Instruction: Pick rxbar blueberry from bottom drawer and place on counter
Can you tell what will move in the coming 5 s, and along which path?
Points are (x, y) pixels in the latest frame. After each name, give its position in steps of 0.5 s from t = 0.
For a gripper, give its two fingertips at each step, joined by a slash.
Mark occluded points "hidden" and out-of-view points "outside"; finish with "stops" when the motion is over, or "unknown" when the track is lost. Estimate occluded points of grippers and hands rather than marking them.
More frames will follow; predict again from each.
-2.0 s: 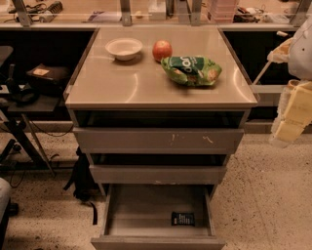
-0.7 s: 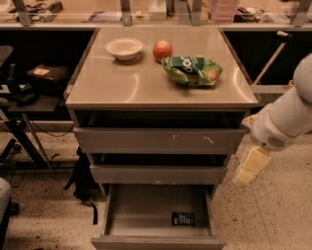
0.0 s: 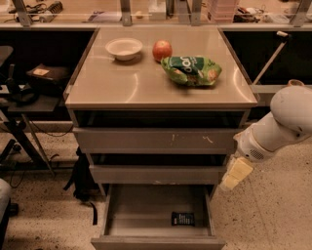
robot gripper: (224, 188)/(234, 137) (213, 205)/(222, 156) (196, 218)/(202, 171) (174, 228)/(177, 185) (171, 232)/(178, 191) (176, 234)/(190, 193) (178, 236)/(195, 194) (179, 224)/(201, 187) (186, 205)/(212, 174) stops

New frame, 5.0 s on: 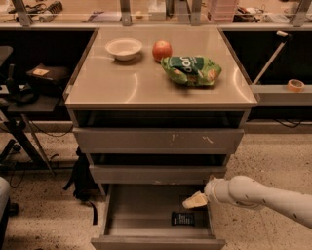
robot gripper: (184, 205)/(211, 176) (183, 222)/(209, 193) (175, 222)/(199, 195) (167, 217)/(191, 193) (166, 220)/(190, 196) (167, 220)/(195, 200) (168, 220)/(196, 202) (167, 223)/(192, 209) (167, 226)/(192, 212) (165, 228)/(190, 214) (165, 229)/(189, 215)

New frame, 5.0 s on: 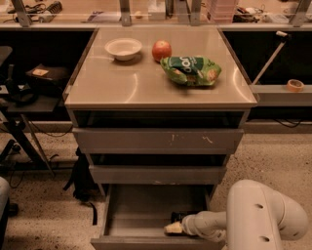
dark blue rxbar: (183, 219) (183, 219) (184, 218) (188, 217) (194, 216) (192, 218) (189, 218) stops
robot gripper: (165, 229)/(189, 215) (171, 225)/(186, 216) (175, 223)/(185, 217) (180, 222)/(187, 217) (188, 220)/(194, 215) (202, 212)/(205, 209) (207, 208)/(210, 205) (207, 208)/(210, 205) (208, 208)/(211, 205) (197, 218)/(225, 200) (190, 221)/(227, 198)

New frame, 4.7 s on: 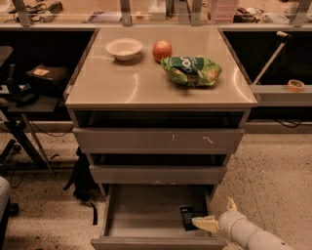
robot gripper: (193, 221)/(230, 199) (188, 220)/(225, 198) (183, 219)/(220, 196) (175, 214)/(210, 195) (173, 214)/(208, 197) (172, 215)/(206, 199) (170, 217)/(203, 202) (170, 219)/(202, 204) (174, 224)/(203, 210) (172, 224)/(202, 211) (170, 228)/(202, 213)

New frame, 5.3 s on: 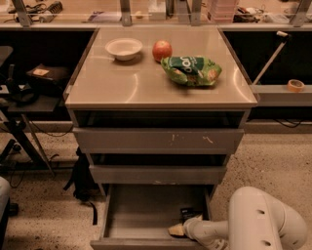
dark blue rxbar: (189, 220) (189, 219) (189, 219) (188, 219) (185, 219) (189, 216) (198, 207) (217, 196) (227, 190) (233, 184) (249, 171)
robot gripper: (169, 230)/(201, 215) (169, 230)/(200, 215) (170, 229)/(200, 215) (172, 226)/(197, 215) (179, 221)/(191, 215) (182, 219)/(194, 213) (192, 210)/(205, 205) (210, 199)/(224, 193) (219, 195)/(235, 188) (225, 189)/(242, 181) (238, 175)/(259, 166)

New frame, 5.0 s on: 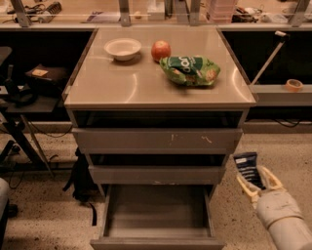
dark blue rxbar: (249, 171) (261, 150) (256, 149) (240, 111) (226, 77) (219, 57) (224, 54) (220, 66) (219, 74) (218, 81) (217, 87)
robot gripper: (238, 175)/(259, 166) (246, 155)/(275, 146) (241, 154)/(270, 144) (226, 115)/(251, 105) (214, 84)/(237, 71) (208, 67)/(229, 52) (215, 66)/(231, 47) (213, 77)/(229, 58) (212, 84)/(226, 65) (212, 91)/(224, 71) (212, 98)/(222, 77)

